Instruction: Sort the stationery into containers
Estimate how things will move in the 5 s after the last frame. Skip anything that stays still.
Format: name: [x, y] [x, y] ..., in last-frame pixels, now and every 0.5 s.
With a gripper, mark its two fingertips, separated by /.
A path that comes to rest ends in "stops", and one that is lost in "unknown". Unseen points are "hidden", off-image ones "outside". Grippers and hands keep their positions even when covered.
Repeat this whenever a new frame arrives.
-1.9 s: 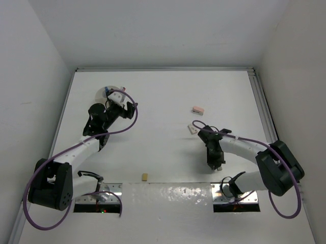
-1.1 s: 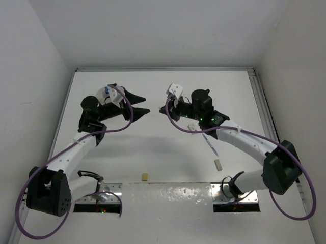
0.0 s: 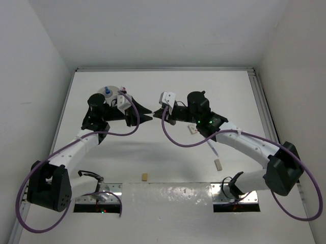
blue pen: [210, 144] [210, 144] [210, 144] [210, 144] [210, 144] [210, 144] [210, 144] [210, 144] [210, 145] [191, 127] [170, 117]
clear pen cap: [153, 113] [153, 114] [154, 113] [154, 113] [154, 112] [155, 112] [153, 112] [152, 111] [152, 107] [155, 103] [157, 101]
robot's left gripper: [152, 112]/[153, 118] [152, 110]/[153, 114] [153, 110]/[153, 114] [154, 111]/[154, 113] [154, 111]/[154, 113] [154, 111]/[154, 113] [152, 111]/[153, 112] [151, 109]/[151, 110] [150, 105]/[151, 106] [153, 99]/[153, 101] [155, 96]/[156, 98]
robot's right gripper: [153, 114]/[154, 113] [153, 114]/[153, 114] [153, 114]/[153, 113] [153, 113]/[154, 113] [153, 113]/[154, 112] [150, 115]/[153, 108] [169, 119]/[180, 103] [204, 141]/[213, 136] [209, 142]/[210, 141] [193, 122]/[194, 121] [168, 115]/[168, 115]

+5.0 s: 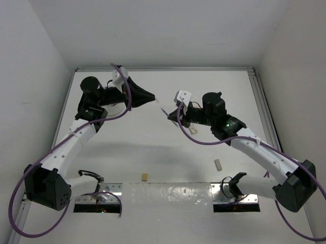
blue pen: [170, 117] [167, 114] [168, 114] [169, 114] [169, 113] [169, 114] [168, 116] [166, 118] [164, 119] [163, 120] [161, 118]
clear pen cap: [157, 101] [158, 102] [158, 102] [158, 102] [160, 104] [162, 106] [164, 108] [166, 111] [164, 112] [162, 112] [160, 113]
robot's left gripper: [155, 96]/[155, 97] [156, 98]/[156, 99] [156, 98]/[156, 99] [156, 97]/[156, 98] [158, 99]/[158, 100] [160, 102]/[160, 103] [163, 104]/[163, 105] [166, 109]/[167, 111] [165, 112]/[165, 113] [163, 109]/[165, 118] [164, 112]/[165, 119]
robot's right gripper: [169, 116]/[169, 115] [166, 113]/[166, 112] [168, 113]/[168, 112] [168, 113]/[168, 112] [168, 113]/[168, 112] [167, 113]/[168, 112] [168, 114]/[168, 113] [165, 117]/[166, 117] [164, 121]/[165, 121] [161, 120]/[162, 119] [161, 119]/[161, 118]

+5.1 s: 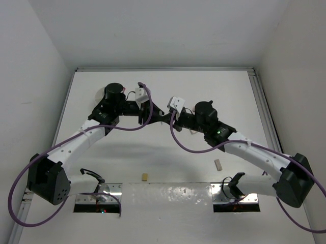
blue pen: [161, 117] [160, 119] [145, 110] [126, 99] [119, 95] [119, 95] hidden hidden hidden hidden [115, 105]
clear pen cap: [160, 113] [160, 112] [146, 102] hidden hidden hidden hidden hidden hidden hidden hidden
robot's left gripper: [164, 114]/[165, 119] [164, 112]/[165, 114] [152, 108]/[153, 110] [122, 82]/[124, 84] [120, 81]/[121, 82] [120, 86]/[122, 87] [119, 88]/[121, 89] [119, 91]/[120, 92] [119, 95]/[120, 97] [117, 97]/[118, 99] [118, 98]/[119, 99]
robot's right gripper: [161, 118]/[161, 117] [161, 117]/[161, 116] [161, 118]/[171, 102] [166, 113]/[178, 98] [169, 111]/[181, 97] [167, 110]/[179, 96] stops

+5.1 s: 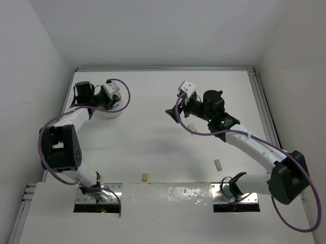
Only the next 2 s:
robot's left gripper: [118, 97]/[119, 99] [118, 92]/[119, 94] [117, 89]/[118, 90] [112, 93]/[113, 95] [113, 99]/[115, 101]

